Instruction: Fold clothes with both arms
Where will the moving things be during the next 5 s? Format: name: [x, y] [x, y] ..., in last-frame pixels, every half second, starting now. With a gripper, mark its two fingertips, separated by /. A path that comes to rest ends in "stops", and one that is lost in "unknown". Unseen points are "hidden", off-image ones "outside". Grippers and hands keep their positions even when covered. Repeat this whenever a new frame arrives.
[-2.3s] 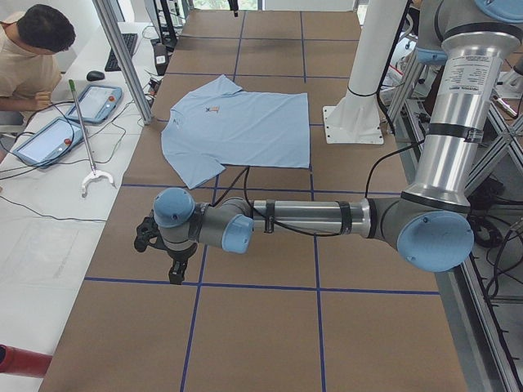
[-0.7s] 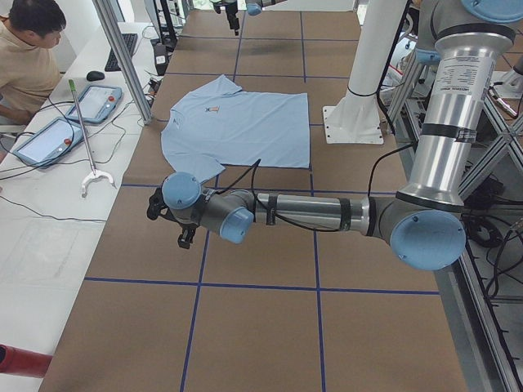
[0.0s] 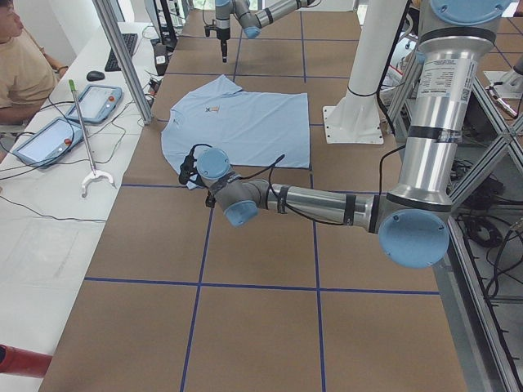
robot's left gripper: [215, 197]/[222, 174] [221, 189]/[228, 166] [222, 188]/[230, 166] [227, 193]/[235, 170] [228, 195]/[237, 172] [228, 196]/[237, 173] [228, 196]/[236, 174] [214, 194]/[220, 172] [208, 185]/[213, 165] [193, 186]/[197, 166] [192, 190]/[196, 173]
robot's right gripper: [224, 66]/[224, 60] [222, 77]/[224, 70] [222, 80]/[224, 73] [223, 79]/[223, 78] [219, 85]/[219, 85] [212, 97]/[212, 97] [212, 102]/[213, 101] [215, 100]/[220, 95] [228, 86]/[232, 83] [237, 75]/[239, 74] [241, 71]/[243, 70]

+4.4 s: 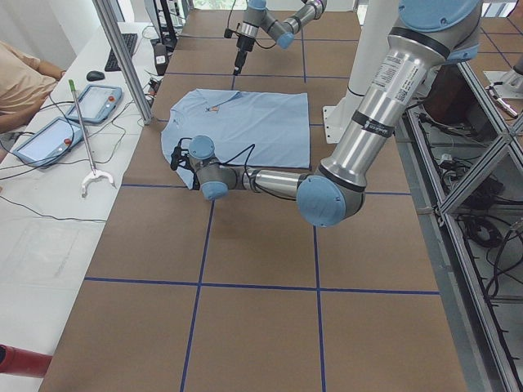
robot's left gripper: [198, 185]/[202, 166] [191, 189]/[195, 172] [193, 190]/[196, 175] [191, 188]/[194, 177] [190, 187]/[192, 177] [190, 179]/[190, 178] [189, 154]/[189, 154] [195, 143]/[195, 143] [201, 138]/[201, 137] [209, 135]/[208, 121] [227, 129]/[225, 110]
robot's right gripper: [235, 77]/[238, 76] [241, 71]/[243, 70] [241, 72]/[243, 70] [241, 72]/[243, 70] [241, 73]/[243, 72] [241, 75]/[243, 73] [241, 75]/[244, 73] [241, 75]/[243, 73] [241, 75]/[243, 73] [242, 76]/[245, 74] [267, 93]/[270, 90]

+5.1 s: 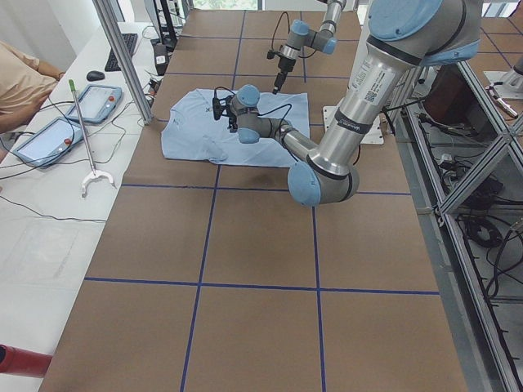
robot's left gripper: [228, 128]/[227, 109] [231, 127]/[229, 108] [231, 127]/[229, 108] [231, 127]/[229, 108] [231, 127]/[229, 108] [231, 128]/[229, 109] [252, 139]/[249, 121] [278, 157]/[273, 141] [291, 164]/[286, 151] [299, 169]/[294, 157] [305, 169]/[299, 158]
robot's right gripper: [273, 95]/[277, 92] [295, 95]/[300, 91] [301, 97]/[306, 93] stops

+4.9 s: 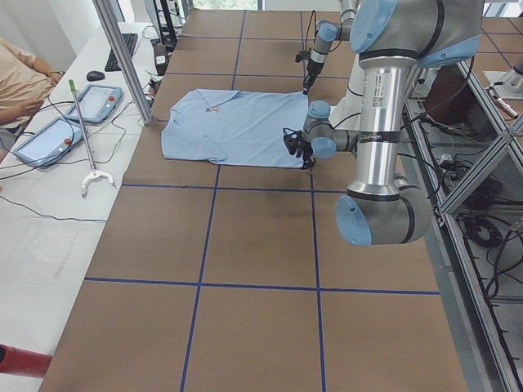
light blue t-shirt: [237, 128] [237, 128] [238, 127] [242, 125] [244, 123] [241, 124] [237, 124] [231, 124] [224, 124] [218, 123] [217, 124]
robot's left gripper: [304, 169]/[299, 158] [308, 170]/[303, 161] [306, 166]/[306, 166] [311, 156]/[311, 156] [321, 148]/[321, 148] [318, 139]/[318, 139] [294, 134]/[294, 133] [256, 133]/[256, 132] [220, 141]/[220, 141] [199, 146]/[199, 145] [191, 147]/[191, 147]
robot's right gripper: [305, 96]/[305, 96] [304, 96]/[304, 96] [304, 96]/[304, 96] [304, 89]/[305, 89] [311, 85]/[311, 84] [304, 80]/[304, 80] [286, 83]/[287, 83] [257, 82]/[257, 82] [227, 80]/[227, 80] [212, 82]/[212, 82] [208, 84]/[208, 84]

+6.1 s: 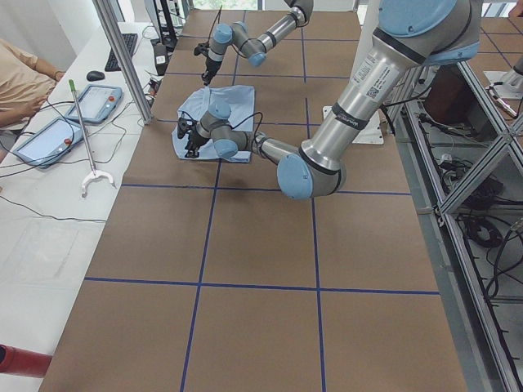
robot's right gripper: [206, 87]/[208, 85] [213, 87]/[220, 82] [237, 89]/[245, 83] [248, 92]/[256, 87] [251, 93]/[257, 89] [254, 94]/[258, 91] [256, 93]/[257, 92] stops

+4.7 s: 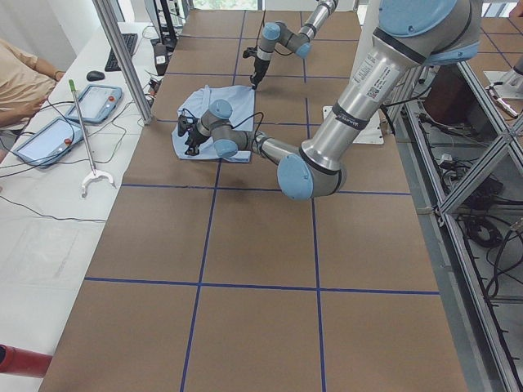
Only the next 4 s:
light blue t-shirt: [215, 124] [223, 120] [231, 115] [262, 106] [266, 105] stops
robot's left gripper: [186, 154]/[187, 145] [187, 154]/[187, 145] [190, 148]/[190, 138] [205, 129]/[205, 117] [231, 123]/[229, 111] [256, 137]/[252, 127] [264, 143]/[260, 134] [266, 147]/[262, 138] [265, 145]/[264, 143]
robot's right gripper: [254, 91]/[254, 90] [255, 88]/[255, 88] [280, 78]/[280, 78] [317, 75]/[317, 75] [316, 78]/[319, 74] [290, 74]/[296, 69] [284, 74]/[291, 70] stops

